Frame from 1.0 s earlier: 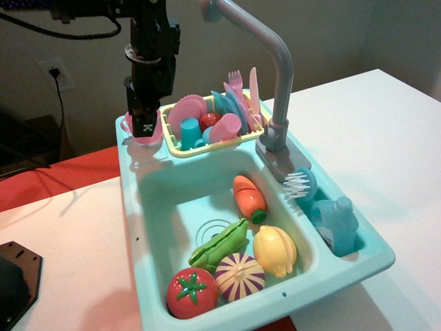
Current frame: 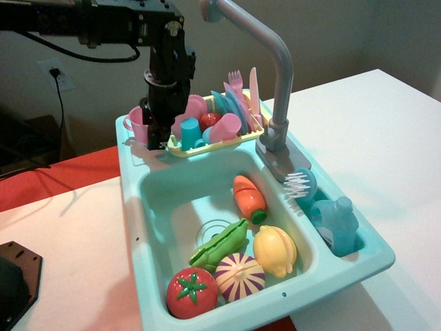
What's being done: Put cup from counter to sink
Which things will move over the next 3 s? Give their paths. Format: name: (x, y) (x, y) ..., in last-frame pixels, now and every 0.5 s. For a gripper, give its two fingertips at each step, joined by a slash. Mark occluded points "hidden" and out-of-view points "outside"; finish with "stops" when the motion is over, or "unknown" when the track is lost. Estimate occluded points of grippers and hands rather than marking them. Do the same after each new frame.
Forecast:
pink cup with handle: (145, 126) (146, 125) (149, 123) (169, 121) (192, 177) (197, 182) (186, 194)
black robot gripper: (161, 149)/(156, 121) (162, 149)/(157, 125) (164, 148)/(160, 125) (186, 153)/(181, 127) (207, 225)/(202, 191) (217, 221)/(209, 192) (205, 223)/(198, 197)

